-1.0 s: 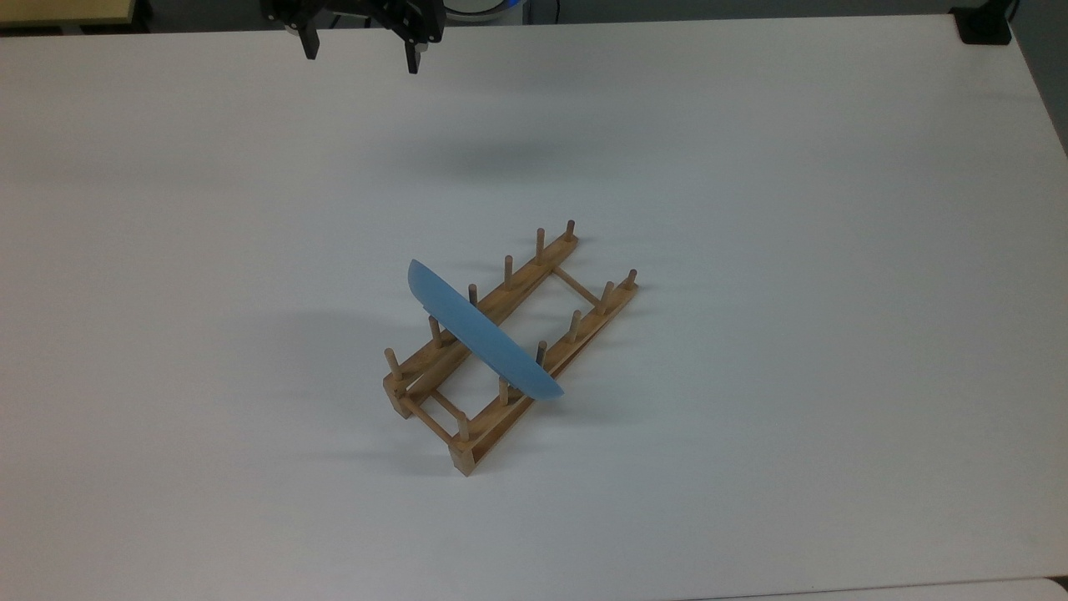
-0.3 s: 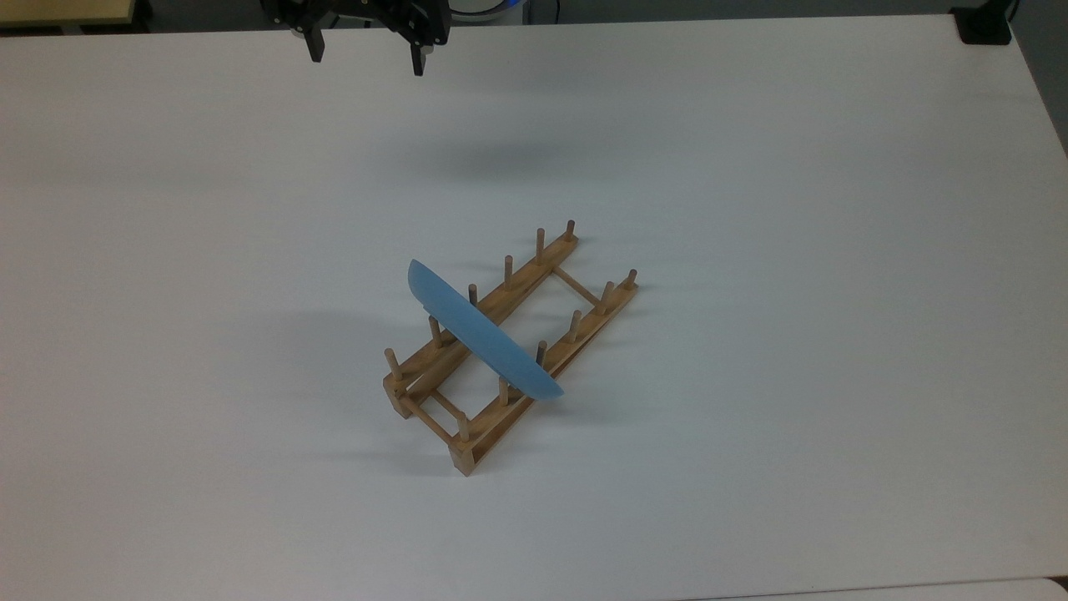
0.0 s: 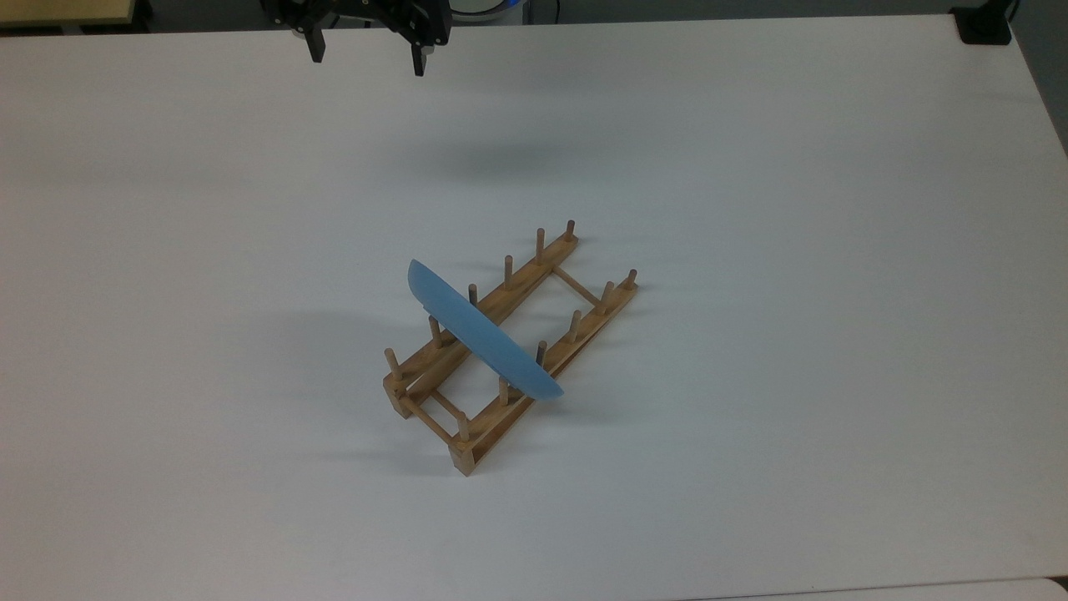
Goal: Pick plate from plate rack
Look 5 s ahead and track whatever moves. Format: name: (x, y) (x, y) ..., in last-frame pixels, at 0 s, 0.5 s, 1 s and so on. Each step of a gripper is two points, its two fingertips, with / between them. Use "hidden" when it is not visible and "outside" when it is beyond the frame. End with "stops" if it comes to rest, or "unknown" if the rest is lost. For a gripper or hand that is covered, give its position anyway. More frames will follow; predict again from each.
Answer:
gripper: (324, 58)/(417, 70) (324, 58)/(417, 70) (307, 83)/(406, 94) (356, 179)/(456, 187) (382, 247)/(460, 252) (384, 273)/(451, 276) (414, 279)/(457, 280) (412, 281)/(438, 283) (413, 288)/(435, 289) (416, 300)/(431, 301) (439, 301)/(445, 301)

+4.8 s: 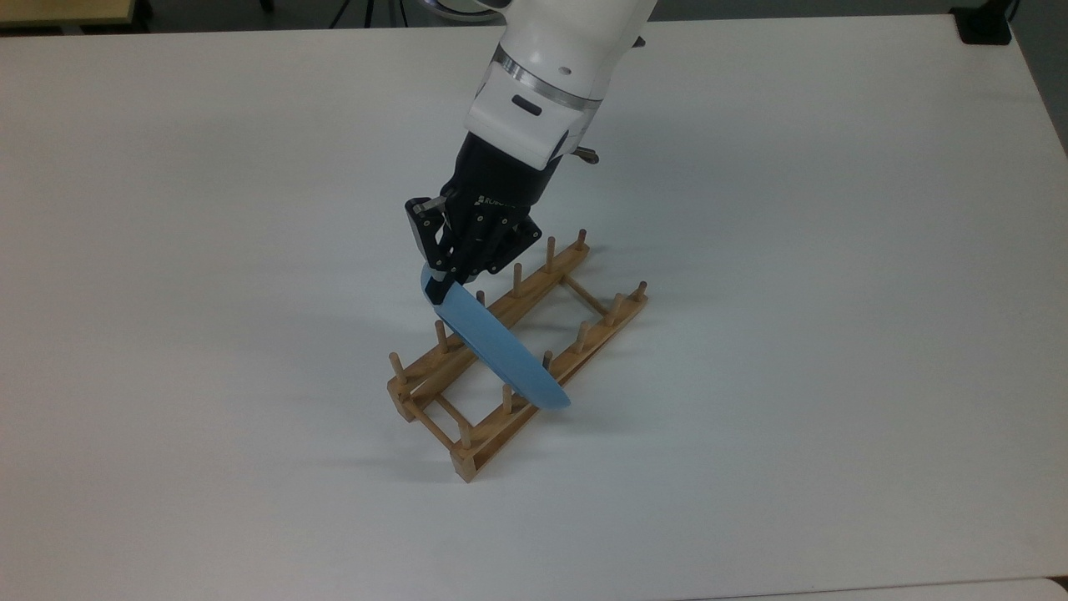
blue plate: (492, 339) (499, 340) (498, 328) (493, 307) (466, 267) (400, 216) (352, 193) (344, 219) (356, 244) stops
gripper: (435, 301)/(441, 301) (442, 300)/(448, 300) (440, 288)/(446, 289) (432, 263)/(439, 264) (382, 199)/(390, 200) (313, 157)/(320, 159) (271, 145)/(276, 145) (271, 190)/(275, 190) (292, 228)/(297, 228) (276, 228)/(304, 227) (213, 200)/(284, 201)

